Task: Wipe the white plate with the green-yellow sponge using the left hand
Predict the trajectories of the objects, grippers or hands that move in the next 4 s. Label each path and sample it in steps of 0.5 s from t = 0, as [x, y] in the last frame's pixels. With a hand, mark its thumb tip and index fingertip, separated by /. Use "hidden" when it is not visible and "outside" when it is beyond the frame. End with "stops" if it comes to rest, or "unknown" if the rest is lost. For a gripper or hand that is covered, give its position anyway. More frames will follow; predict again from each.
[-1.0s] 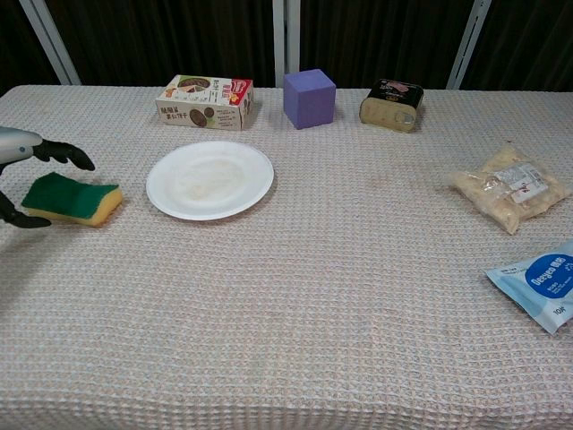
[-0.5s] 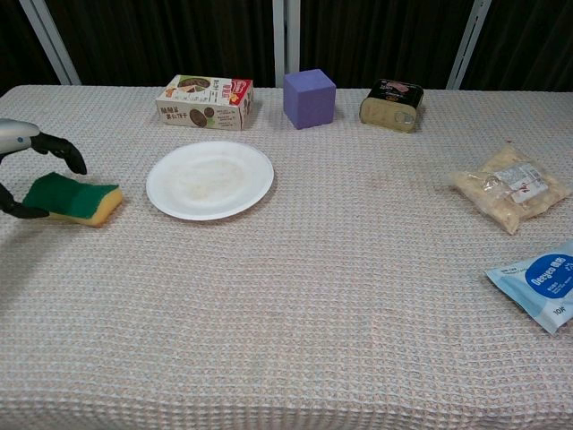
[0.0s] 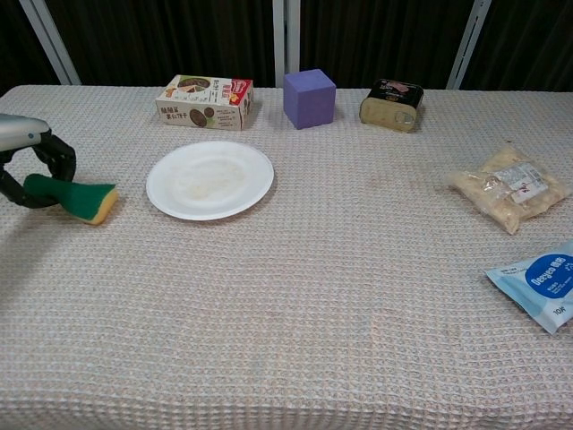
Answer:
green-yellow sponge: [72, 197] [103, 157] [157, 176] [174, 182] [201, 172] [204, 165] [216, 157] [193, 168] [128, 173]
white plate: [210, 180] [210, 180] [210, 180] [218, 180] [233, 177] stops
five-fingered robot hand: [56, 202]/[68, 183] [92, 162]/[97, 144] [144, 177]/[153, 161] [164, 183]/[173, 167] [191, 173]/[199, 156] [194, 167]/[202, 150] [206, 161]/[215, 143] [182, 176]/[193, 157] [115, 184]/[129, 163]

